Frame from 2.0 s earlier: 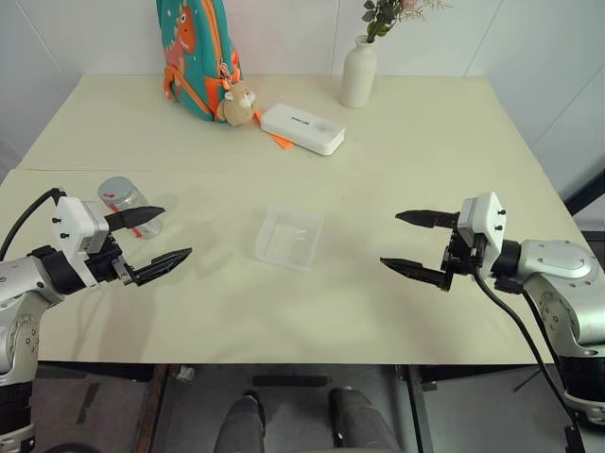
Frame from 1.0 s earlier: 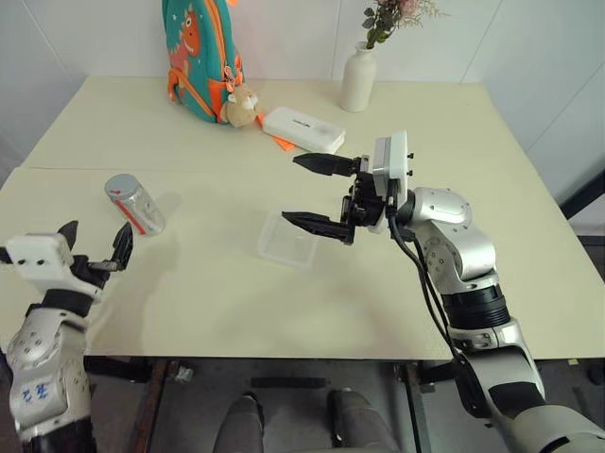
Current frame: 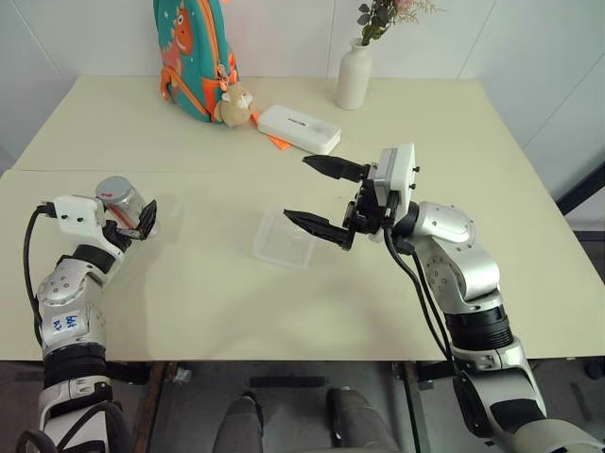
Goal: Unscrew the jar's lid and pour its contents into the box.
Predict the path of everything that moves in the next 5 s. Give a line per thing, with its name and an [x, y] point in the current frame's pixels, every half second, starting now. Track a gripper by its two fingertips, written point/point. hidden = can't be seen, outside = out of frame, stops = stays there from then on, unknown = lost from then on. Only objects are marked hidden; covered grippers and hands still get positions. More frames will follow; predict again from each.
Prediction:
silver jar with red stripe: [130, 209] [126, 207] [186, 169] [262, 215] [265, 216] [268, 212] [282, 235] [279, 222] [271, 210] stops
round grey jar lid: [113, 190] [113, 187] [166, 138] [258, 187] [261, 189] [264, 185] [281, 209] [275, 193] [268, 180] stops
left gripper: [108, 193]/[155, 199] [111, 196]/[143, 198] [182, 154]/[209, 166] [262, 196]/[277, 219] [265, 197]/[280, 220] [268, 191]/[284, 214] [291, 215]/[298, 245] [286, 202]/[297, 231] [278, 190]/[289, 216] stops
right gripper: [302, 159]/[283, 211] [305, 156]/[284, 207] [294, 153]/[272, 199] [257, 156]/[233, 194] [258, 161]/[234, 199] [255, 162]/[240, 191] [257, 190]/[268, 227] [252, 154]/[261, 209] [248, 146]/[244, 198] [243, 144]/[235, 196] [285, 136]/[277, 183]

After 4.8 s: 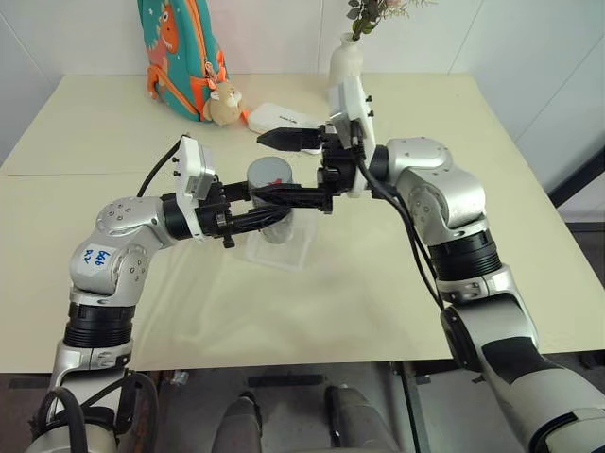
round grey jar lid: [269, 175] [267, 180] [267, 180] [267, 180] [267, 181] [266, 181] [264, 181] [262, 185] [262, 183] stops
right gripper: [256, 140]/[250, 192] [327, 130]/[318, 169] [297, 135]/[287, 178] [266, 140]/[257, 188] [254, 144]/[246, 195] [263, 149]/[257, 198] [271, 155]/[268, 202] [270, 155]/[269, 203] [248, 152]/[244, 199] [237, 149]/[230, 195] [241, 151]/[236, 196]

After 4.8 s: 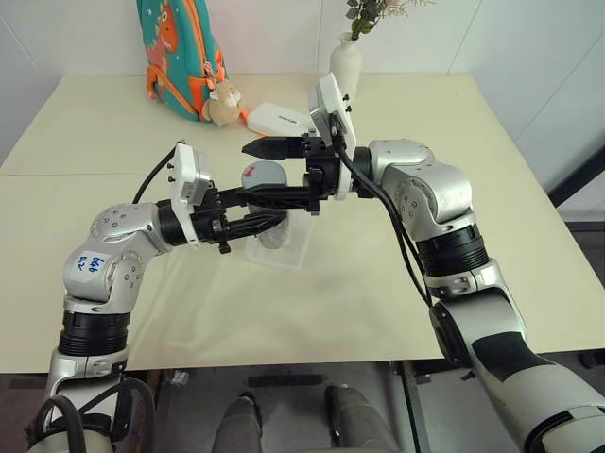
silver jar with red stripe: [268, 209] [268, 209] [268, 209] [264, 209] [240, 208] [229, 191] [210, 160] [238, 177] [248, 141] [275, 162] [271, 161]
round grey jar lid: [264, 178] [263, 179] [263, 179] [271, 106] [374, 176] [393, 224] [391, 233] [400, 235] stops
small brown pellet: hidden hidden hidden hidden hidden hidden hidden hidden hidden [292, 255] [308, 251]
left gripper: [276, 189]/[287, 214] [276, 189]/[287, 214] [275, 189]/[286, 214] [272, 191]/[283, 217] [246, 190]/[260, 212] [234, 175]/[249, 196] [214, 144]/[231, 163] [245, 167]/[255, 185] [251, 142]/[264, 129] [285, 172]/[296, 167] [282, 170]/[291, 164]
right gripper: [241, 150]/[235, 195] [241, 151]/[237, 197] [241, 153]/[238, 199] [251, 87]/[246, 107] [368, 161]/[350, 176] [389, 197]/[369, 216] [379, 174]/[356, 211] [372, 182]/[349, 222] [370, 185]/[345, 220] [369, 182]/[342, 215] [370, 179]/[342, 211]

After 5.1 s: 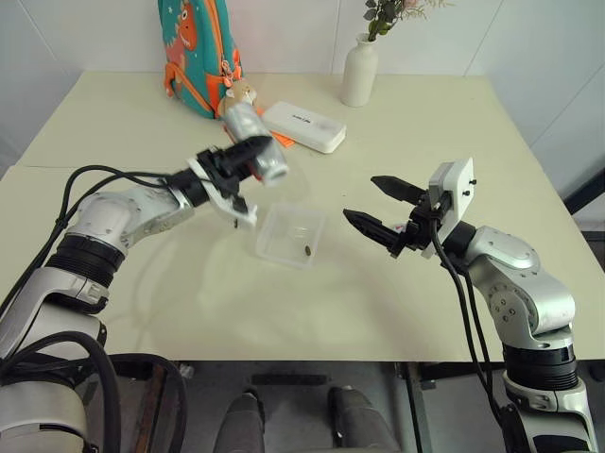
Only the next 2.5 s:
silver jar with red stripe: [256, 143] [199, 163] [143, 183] [96, 199] stops
left gripper: [262, 148]/[273, 138] [199, 164]/[217, 156] [136, 179]/[160, 174] [80, 193]/[117, 194] [101, 202]/[138, 223] [121, 211]/[158, 251]
right gripper: [370, 178]/[342, 210] [363, 185]/[341, 221] [356, 193]/[339, 232] [351, 198]/[337, 241] [355, 201]/[343, 243] [360, 203]/[349, 246]

